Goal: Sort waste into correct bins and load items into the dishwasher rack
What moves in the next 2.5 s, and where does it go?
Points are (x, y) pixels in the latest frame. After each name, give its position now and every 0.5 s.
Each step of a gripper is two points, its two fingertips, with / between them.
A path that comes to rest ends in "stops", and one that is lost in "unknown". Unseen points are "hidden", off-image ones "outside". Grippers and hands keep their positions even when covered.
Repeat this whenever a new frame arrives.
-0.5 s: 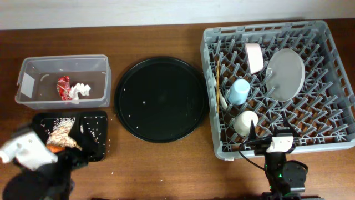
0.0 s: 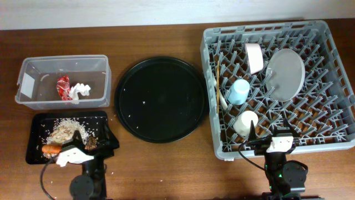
robot's left gripper: (77, 130)/(101, 120) (87, 127)/(118, 126) stops

